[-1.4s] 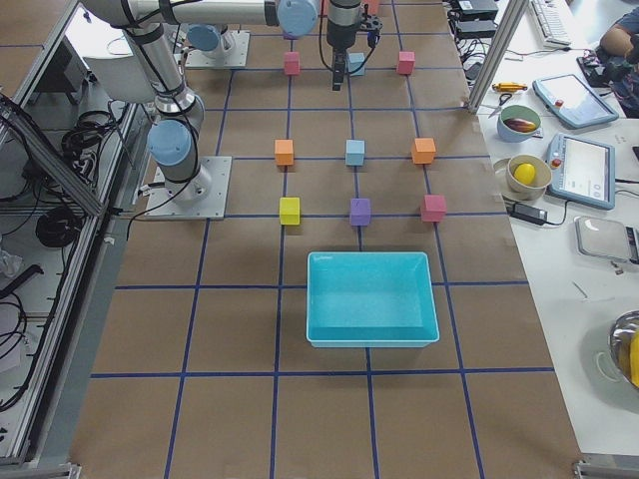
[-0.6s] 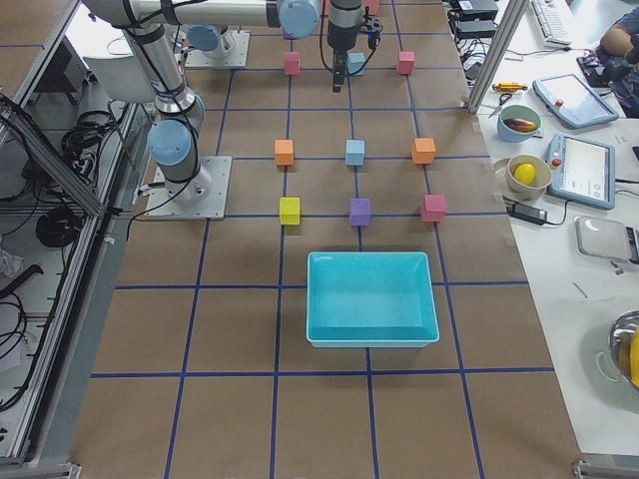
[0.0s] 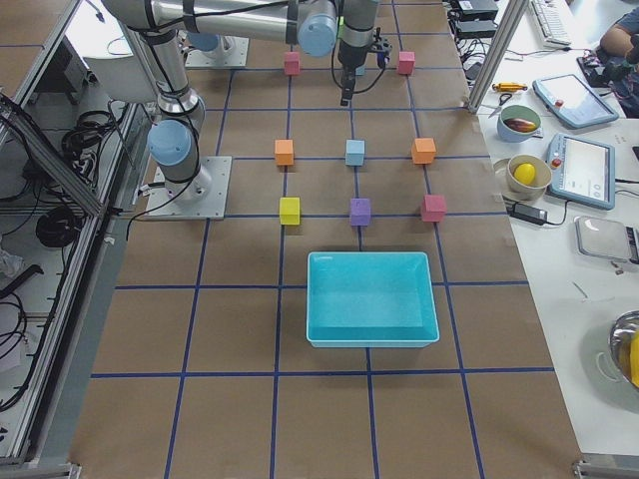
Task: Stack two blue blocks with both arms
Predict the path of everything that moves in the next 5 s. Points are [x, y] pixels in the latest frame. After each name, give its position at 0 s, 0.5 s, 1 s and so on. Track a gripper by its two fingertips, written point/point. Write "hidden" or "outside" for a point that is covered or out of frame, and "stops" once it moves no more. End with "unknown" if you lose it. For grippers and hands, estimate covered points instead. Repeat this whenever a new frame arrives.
light blue block: [354, 153] [354, 153] [354, 153] [355, 152] [355, 151] [350, 139] [339, 117] [330, 101] [326, 104] stops
robot's right gripper: [345, 84]/[344, 104] [363, 110]/[364, 129] [363, 131]/[362, 150] [358, 139]/[358, 157] [356, 144]/[356, 156] [357, 130]/[357, 141] [340, 99]/[340, 108] [331, 93]/[331, 102] [327, 96]/[327, 105] stops

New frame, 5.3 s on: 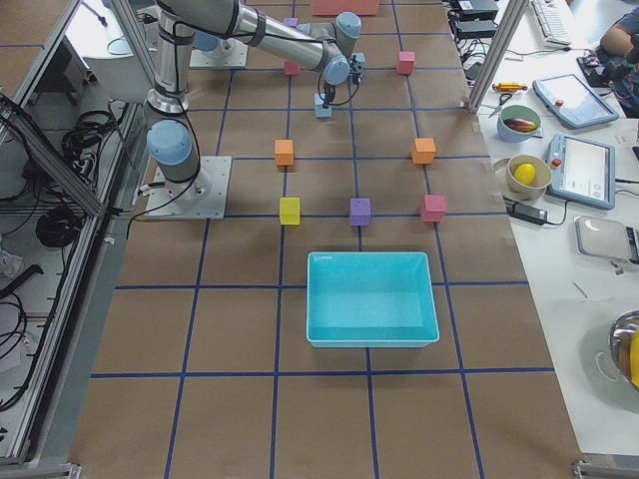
light blue block: [356, 64] hidden hidden hidden [356, 64] [356, 65] [350, 70] [342, 75] [334, 81] [329, 84] [326, 86]
robot's left gripper: outside outside outside/[359, 4] [362, 25]/[365, 37] [360, 47]/[363, 60] [358, 56]/[360, 68] [359, 60]/[360, 67] [352, 67]/[354, 75] [336, 75]/[337, 83] [330, 81]/[332, 89] [326, 84]/[327, 92]
robot's right gripper: [326, 90]/[325, 107] [338, 86]/[337, 104] [349, 91]/[348, 111] [350, 85]/[348, 104] [351, 79]/[350, 98] [341, 78]/[339, 97] [336, 80]/[334, 98] [336, 80]/[334, 98] [336, 77]/[335, 95] [335, 72]/[339, 91] [338, 71]/[342, 90]

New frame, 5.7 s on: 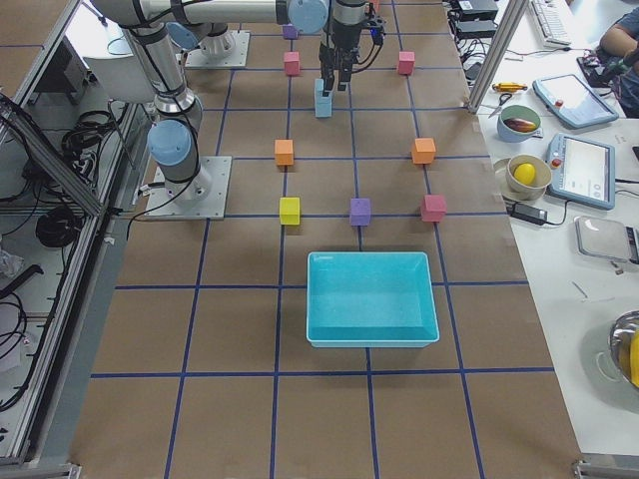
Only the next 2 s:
robot's left gripper: [325, 83]/[327, 94] [335, 57]/[338, 71] [348, 12]/[350, 24] outside outside

